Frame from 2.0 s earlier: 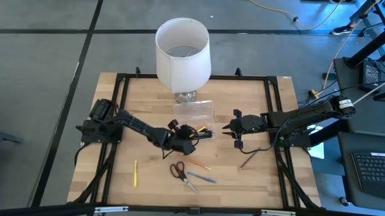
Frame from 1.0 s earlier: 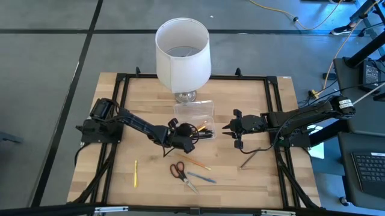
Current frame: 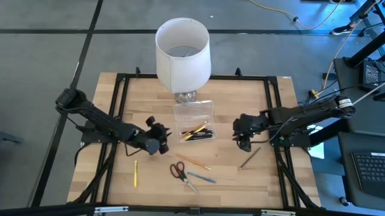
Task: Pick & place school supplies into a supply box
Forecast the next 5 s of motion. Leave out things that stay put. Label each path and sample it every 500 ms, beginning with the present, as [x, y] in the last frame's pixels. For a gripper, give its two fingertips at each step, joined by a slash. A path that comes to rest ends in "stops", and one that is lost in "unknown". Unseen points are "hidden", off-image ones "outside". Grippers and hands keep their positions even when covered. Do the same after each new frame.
gray pen: [250, 158] [250, 158] [250, 158] [250, 158] [250, 158] [250, 157] [247, 155] [242, 156] stops
robot's right gripper: [233, 140]/[233, 136] [247, 154]/[248, 151] [253, 160]/[253, 156] [246, 164]/[246, 160] [254, 156]/[253, 152] [256, 154]/[255, 150] [254, 153]/[254, 153] [249, 156]/[249, 156] [240, 157]/[240, 156] [247, 157]/[246, 157] [254, 158]/[254, 152]

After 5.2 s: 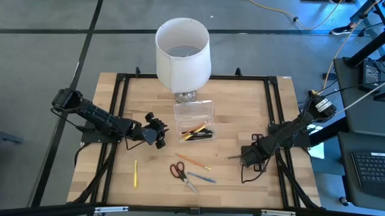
gray pen: [241, 156] [241, 156] [238, 155] [231, 154] [224, 152] stops
robot's right gripper: [256, 158]/[256, 152] [256, 158]/[255, 153] [253, 156]/[253, 155] [240, 155]/[240, 155] [237, 152]/[237, 152] [237, 154]/[237, 152] [237, 155]/[236, 150] [229, 154]/[229, 149] [231, 152]/[231, 148] [230, 154]/[230, 149] [229, 155]/[229, 151]

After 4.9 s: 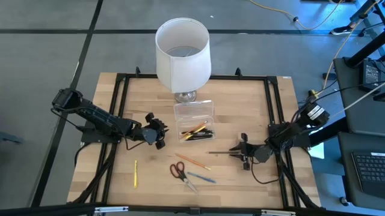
gray pen: [223, 152] [223, 152] [223, 152] [223, 152] [223, 151] [223, 152] [222, 152] [210, 144] [199, 131] [196, 130] [196, 129]
robot's right gripper: [229, 155]/[229, 151] [229, 154]/[229, 150] [229, 154]/[229, 150] [230, 152]/[230, 150] [229, 152]/[229, 151] [229, 153]/[229, 152] [228, 154]/[228, 153] [216, 145]/[216, 144] [206, 132]/[206, 131] [201, 131]/[202, 130] [201, 132]/[201, 130]

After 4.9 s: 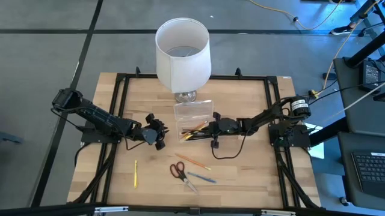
gray pen: [196, 130] [196, 123] stops
robot's left gripper: [168, 129]/[169, 131] [168, 129]/[169, 131] [170, 132]/[171, 136] [171, 136]/[172, 141] stops
robot's right gripper: [201, 131]/[201, 130] [200, 131]/[200, 128] [213, 135]/[213, 133] [213, 144]/[213, 141] [211, 147]/[210, 144] [208, 150]/[207, 143] [206, 159]/[206, 152] [206, 169]/[205, 163] [208, 172]/[207, 165] [208, 171]/[208, 164] [208, 168]/[208, 163]

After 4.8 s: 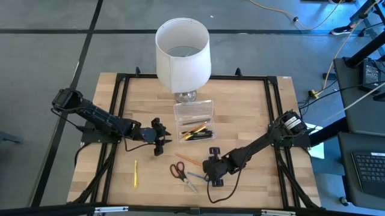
orange pencil: [193, 161] [192, 164] [191, 166] [194, 160] [198, 146] [200, 131] stops
red-handled scissors: [182, 175] [182, 175] [180, 185] stops
robot's right gripper: [208, 169]/[208, 163] [208, 167]/[208, 164] [208, 165]/[208, 164] [209, 162]/[209, 160] [214, 149]/[214, 148] [215, 132]/[215, 131] [211, 131]/[211, 129] [211, 132]/[211, 131] [211, 133]/[211, 131] [211, 133]/[212, 129] [208, 144]/[208, 140]

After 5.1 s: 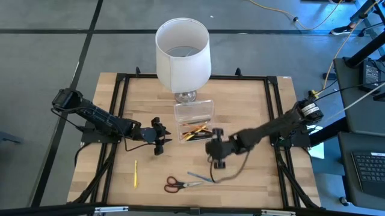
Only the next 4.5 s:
blue pen: [202, 178] [202, 178] [202, 178] [202, 178] [202, 178] [201, 179] [202, 176] [206, 162] [208, 146] [200, 132]
robot's right gripper: [208, 151]/[208, 146] [208, 175]/[208, 170] [208, 182]/[208, 177] [208, 185]/[209, 175] [208, 185]/[209, 176] [208, 183]/[209, 178] [209, 180]/[209, 179] [212, 170]/[212, 168] [209, 147]/[209, 145] [204, 133]/[204, 131]

